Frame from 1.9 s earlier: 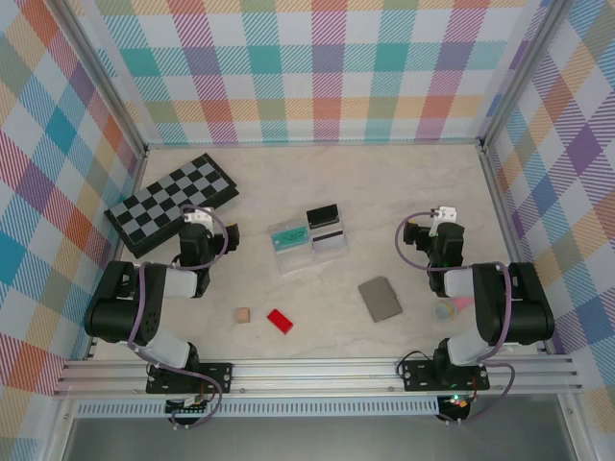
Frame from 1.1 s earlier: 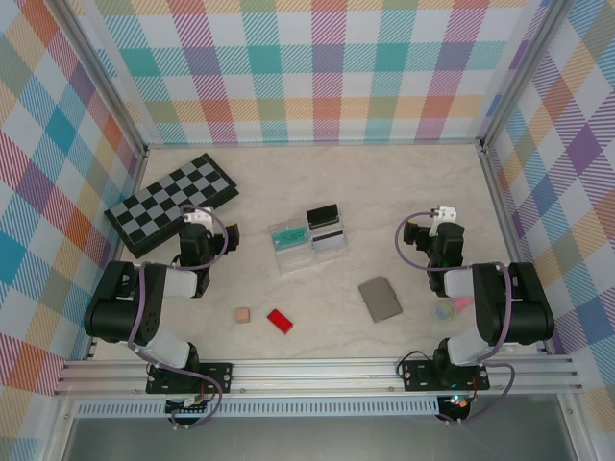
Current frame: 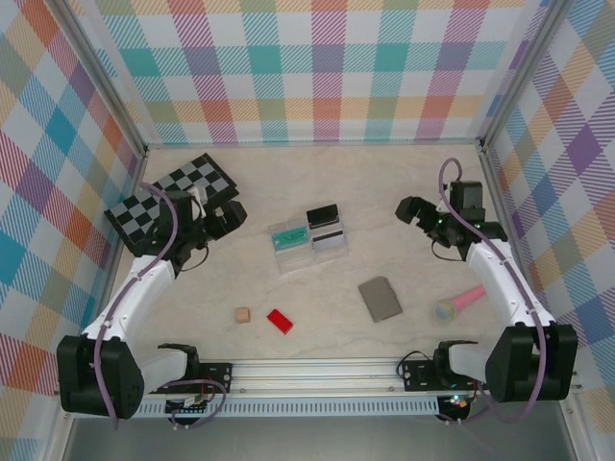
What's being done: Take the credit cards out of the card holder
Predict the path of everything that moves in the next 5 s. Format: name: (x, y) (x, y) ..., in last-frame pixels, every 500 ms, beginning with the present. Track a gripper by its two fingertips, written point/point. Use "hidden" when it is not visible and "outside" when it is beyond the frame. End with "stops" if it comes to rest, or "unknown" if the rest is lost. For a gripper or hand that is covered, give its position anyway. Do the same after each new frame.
grey card holder: (381, 299) (381, 299) (381, 299) (381, 299) (381, 299) (379, 298) (369, 296) (359, 294) (350, 291) (342, 285) (339, 278)
clear plastic card tray: (308, 240) (308, 240) (308, 239) (310, 233) (312, 227) (313, 222) stops
robot's left gripper: (218, 226)/(243, 211) (261, 261)/(281, 249) (277, 256)/(291, 247) (283, 241)/(297, 231) (268, 238)/(292, 225) (252, 241)/(279, 227) (253, 243)/(280, 230) (255, 249)/(281, 236) (255, 249)/(281, 236) (256, 249)/(282, 237) (279, 252)/(306, 255)
robot's right gripper: (401, 210)/(428, 226) (353, 234)/(375, 246) (339, 234)/(356, 245) (335, 221)/(351, 231) (350, 222)/(377, 233) (378, 288)/(406, 300) (353, 289)/(375, 300) (354, 282)/(373, 290) (351, 284)/(368, 290) (349, 282)/(353, 284) (343, 267)/(345, 269)

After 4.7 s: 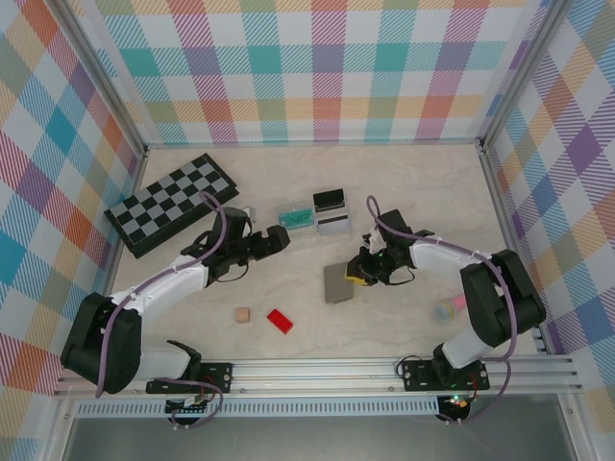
grey card holder: (339, 282) (339, 275) (339, 268) (338, 261) (338, 264) (337, 266) (337, 267) (332, 265) (351, 256) (387, 260) (360, 272)
robot's left gripper: (260, 249)/(286, 238) (292, 246)/(316, 260) (327, 252)/(339, 283) (336, 251)/(340, 270) (337, 258)/(338, 261) (300, 248)/(318, 262) (282, 242)/(312, 250) (270, 241)/(302, 244) (258, 245)/(290, 241) (248, 247)/(278, 236) (226, 251)/(255, 234)
robot's right gripper: (346, 277)/(349, 279) (347, 259)/(348, 262) (350, 253)/(351, 256) (350, 252)/(352, 257) (351, 235)/(362, 256) (355, 254)/(373, 267) (347, 258)/(360, 269) (346, 260)/(352, 265) (363, 248)/(365, 248) (393, 243)/(394, 243) (339, 265)/(348, 260)

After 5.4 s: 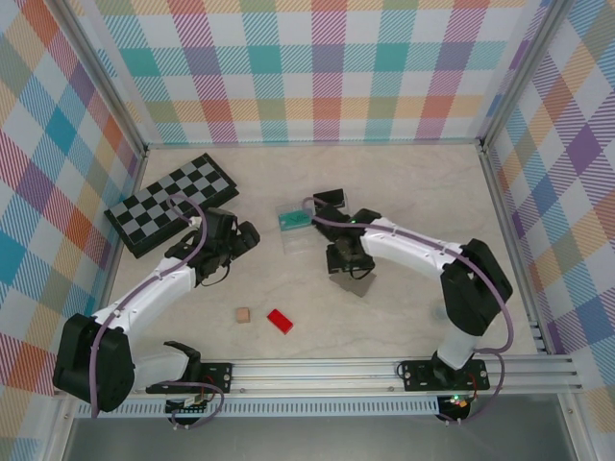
grey card holder: (353, 278) (353, 278) (352, 282) (351, 287) (348, 291) (337, 290) (332, 290) stops
robot's left gripper: (221, 252)/(249, 234) (225, 254)/(254, 237) (227, 256)/(256, 241) (236, 259)/(262, 245) (257, 263)/(282, 254) (271, 268)/(290, 261) (296, 281)/(308, 274) (307, 290)/(318, 284) (310, 291)/(320, 285) (312, 290)/(319, 285) (316, 286)/(316, 286)
robot's right gripper: (337, 266)/(358, 264) (337, 258)/(357, 260) (315, 273)/(334, 272) (351, 277)/(373, 282) (356, 283)/(377, 293) (335, 274)/(353, 279) (335, 270)/(352, 274) (335, 284)/(346, 287) (331, 285)/(342, 288) (329, 285)/(339, 287) (336, 280)/(350, 283)

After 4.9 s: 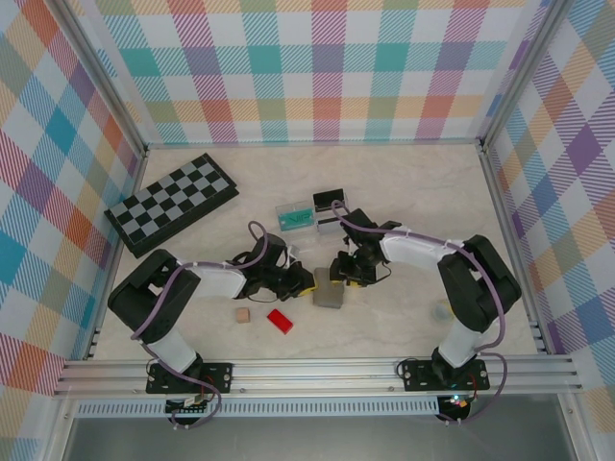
robot's left gripper: (315, 287)/(316, 287) (316, 285)/(316, 285) (315, 286)/(315, 286) (312, 286)/(312, 286) (299, 285)/(314, 277) (271, 277)/(300, 265) (252, 273)/(282, 259) (244, 270)/(274, 256) (250, 271)/(279, 258) (284, 270)/(301, 261) (308, 283)/(318, 278)
robot's right gripper: (334, 280)/(347, 283) (326, 281)/(341, 281) (328, 284)/(338, 284) (333, 282)/(336, 283) (345, 282)/(354, 283) (342, 284)/(346, 285) (339, 274)/(340, 274) (324, 265)/(324, 265) (337, 266)/(338, 266) (367, 273)/(368, 273) (370, 276)/(370, 276)

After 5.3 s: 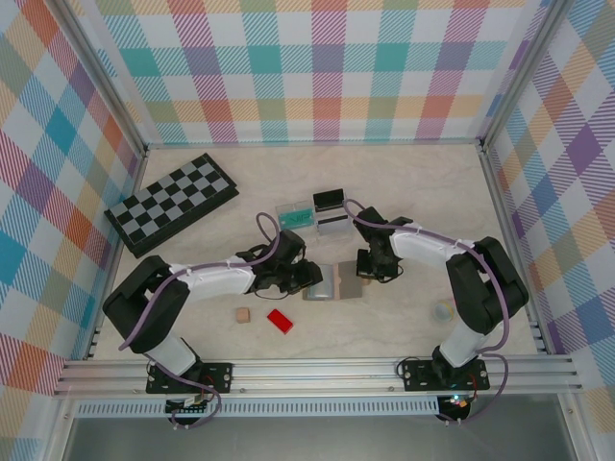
grey card holder: (332, 280) (332, 280) (328, 280) (316, 280) stops
robot's left gripper: (311, 284)/(320, 280) (311, 284)/(322, 280) (320, 285)/(330, 280) (328, 279)/(339, 275) (329, 280)/(339, 275) (328, 283)/(334, 280) (327, 284)/(327, 284) (299, 280)/(309, 276) (289, 285)/(300, 281) (294, 286)/(301, 284) (312, 274)/(320, 271)
robot's right gripper: (369, 276)/(370, 276) (368, 276)/(368, 276) (366, 277)/(366, 277) (352, 278)/(352, 278) (349, 270)/(358, 271) (345, 265)/(353, 267) (334, 275)/(335, 275) stops

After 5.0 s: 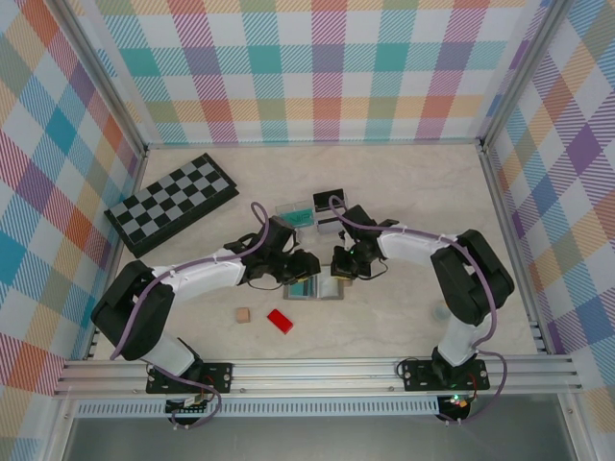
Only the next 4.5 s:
black credit card: (314, 281) (323, 280) (324, 280) (325, 281) (325, 281) (325, 281) (325, 280) (318, 279) (304, 268) (300, 239)
robot's left gripper: (312, 275)/(319, 271) (319, 278)/(327, 274) (315, 278)/(322, 275) (309, 278)/(317, 274) (312, 282)/(319, 279) (314, 282)/(319, 279) (316, 279)/(318, 278) (312, 276)/(312, 276) (293, 269)/(293, 269) (292, 239)/(292, 239)
robot's right gripper: (334, 275)/(335, 275) (340, 264)/(342, 265) (340, 266)/(341, 266) (333, 277)/(336, 278) (332, 279)/(336, 279) (331, 279)/(335, 279) (331, 279)/(335, 279) (331, 278)/(334, 279) (326, 266)/(335, 268) (330, 239)/(345, 246)

